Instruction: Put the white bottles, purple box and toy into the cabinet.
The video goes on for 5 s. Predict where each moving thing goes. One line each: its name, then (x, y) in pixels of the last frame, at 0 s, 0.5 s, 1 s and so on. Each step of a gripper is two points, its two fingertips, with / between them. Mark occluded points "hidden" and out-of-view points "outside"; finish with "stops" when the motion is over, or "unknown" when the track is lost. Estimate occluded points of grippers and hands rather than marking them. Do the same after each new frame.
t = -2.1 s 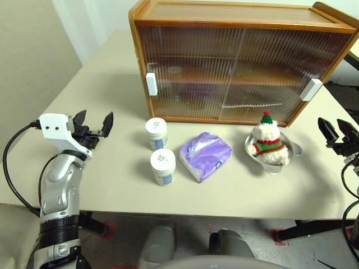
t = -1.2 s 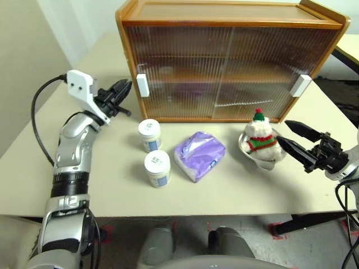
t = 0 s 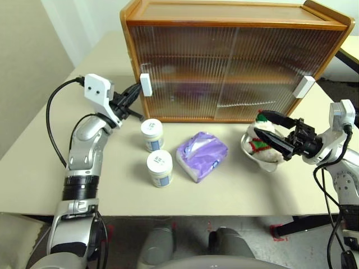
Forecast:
ribbed glass sliding door: (183, 72) (191, 72) (218, 72) (213, 72) (215, 72) (219, 72) (235, 71) (236, 71) (237, 71) (242, 71) (246, 71)
white bottle: (153, 136) (152, 135) (151, 137) (147, 138) (147, 137) (147, 137) (146, 138) (143, 139) (139, 140) (141, 139) (144, 138)
white bottle: (160, 169) (160, 167) (158, 169) (154, 170) (155, 170) (155, 169) (153, 170) (151, 171) (148, 172) (150, 171) (152, 170)
purple tissue pack: (202, 156) (201, 155) (199, 156) (195, 156) (196, 155) (197, 155) (194, 155) (192, 155) (189, 156) (190, 155) (193, 155)
left gripper: (139, 83)/(142, 85) (148, 82)/(150, 84) (180, 85)/(182, 86) (197, 84)/(199, 85) (176, 82)/(178, 84) (171, 80)/(173, 82) (191, 80)/(194, 81) (166, 79)/(174, 87) (140, 78)/(155, 93) (121, 102)/(137, 120) (126, 127)/(140, 144)
right gripper: (254, 128)/(260, 112) (255, 132)/(262, 114) (255, 132)/(262, 115) (252, 133)/(260, 116) (249, 132)/(258, 115) (247, 131)/(256, 114) (250, 132)/(259, 115) (249, 129)/(257, 112) (247, 127)/(255, 110) (244, 127)/(252, 110) (243, 126)/(252, 109)

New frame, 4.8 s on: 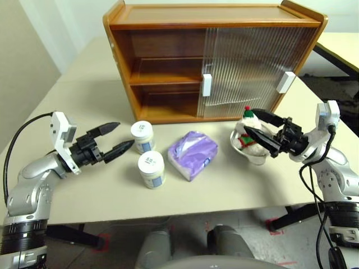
white bottle: (144, 138) (144, 137) (144, 137) (152, 130) (155, 119) (160, 111) (165, 104) (169, 100) (173, 99) stops
left gripper: (120, 123)/(135, 141) (135, 133)/(149, 148) (139, 138)/(151, 153) (147, 134)/(159, 145) (150, 124)/(162, 134) (154, 117)/(167, 125) (158, 110)/(171, 117) (163, 107)/(175, 113) (167, 106)/(179, 111) (164, 105)/(182, 111) (159, 105)/(175, 111)
right gripper: (243, 127)/(251, 109) (243, 126)/(252, 109) (242, 127)/(250, 109) (241, 126)/(249, 109) (240, 127)/(249, 110) (239, 127)/(248, 110) (238, 128)/(247, 110) (239, 129)/(248, 111) stops

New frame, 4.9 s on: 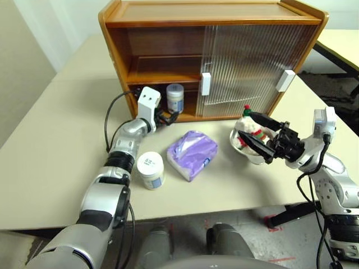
ribbed glass sliding door: (244, 70) (250, 71) (252, 71) (247, 71) (245, 70) (245, 70) (244, 70) (241, 70) (240, 70) (244, 71) (245, 71)
white bottle: (175, 99) (179, 99) (182, 99) (179, 98) (179, 98) (181, 97) (185, 96) (185, 95) (184, 95) (188, 96) (189, 96)
left gripper: (159, 105)/(179, 112) (158, 106)/(161, 108) (160, 104)/(163, 106) (169, 102)/(172, 104) (169, 99)/(172, 100) (169, 97)/(172, 99) (176, 98)/(180, 100) (181, 98)/(184, 99) (168, 95)/(171, 97) (159, 106)/(161, 108) (156, 103)/(159, 105)
right gripper: (238, 131)/(248, 113) (233, 129)/(242, 111) (233, 131)/(242, 113) (231, 133)/(240, 114) (232, 134)/(240, 115) (232, 134)/(242, 115) (232, 134)/(242, 115) (234, 134)/(243, 115) (233, 133)/(242, 114) stops

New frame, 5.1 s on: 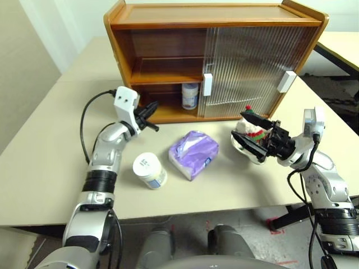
white bottle: (150, 171) (153, 171) (155, 170) (155, 170) (155, 170) (147, 145) (162, 115) (166, 101) (167, 98) (164, 98) (163, 98)
left gripper: (155, 102)/(158, 104) (137, 125)/(146, 137) (131, 147)/(137, 169) (144, 160)/(147, 187) (159, 166)/(163, 188) (149, 144)/(161, 160) (159, 117)/(174, 126) (160, 106)/(176, 111) (160, 104)/(175, 108) (158, 104)/(173, 108) (154, 104)/(173, 108)

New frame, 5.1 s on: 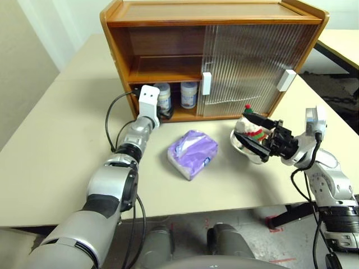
purple tissue pack: (192, 154) (194, 154) (195, 154) (193, 155) (188, 151) (167, 89) (177, 61) (171, 67) (169, 67) (171, 66) (171, 62)
left gripper: (153, 104)/(173, 108) (150, 106)/(171, 109) (155, 119)/(173, 125) (176, 143)/(187, 147) (176, 147)/(181, 140) (151, 88)/(154, 82) (164, 62)/(165, 55) (159, 61)/(159, 50) (149, 66)/(154, 54) (142, 65)/(145, 67) (154, 67)/(160, 70)

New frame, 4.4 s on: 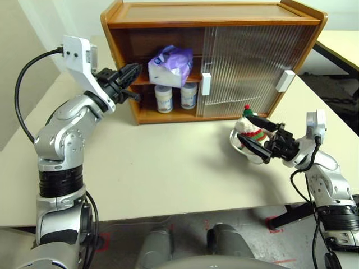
ribbed glass sliding door: (244, 70) (242, 70) (239, 70) (238, 69) (240, 69) (238, 69) (233, 69) (227, 69) (205, 71) (179, 73) (155, 75)
white bottle: (188, 95) (186, 95) (184, 95) (182, 95) hidden hidden hidden hidden hidden hidden (176, 97)
white bottle: (164, 99) (162, 99) (160, 99) (159, 99) (160, 99) (159, 99) (156, 99) (154, 100) stops
purple tissue pack: (171, 67) (171, 63) (171, 59) (172, 57) (174, 57) (173, 57) (170, 58) (167, 58) (163, 59) stops
left gripper: (140, 64)/(142, 66) (152, 67)/(157, 70) (164, 69)/(171, 73) (175, 76)/(187, 87) (196, 81)/(206, 92) (213, 86)/(218, 90) (207, 83)/(210, 87) (200, 81)/(202, 83) (181, 82)/(183, 84) (156, 84)/(159, 87) (135, 86)/(137, 89)

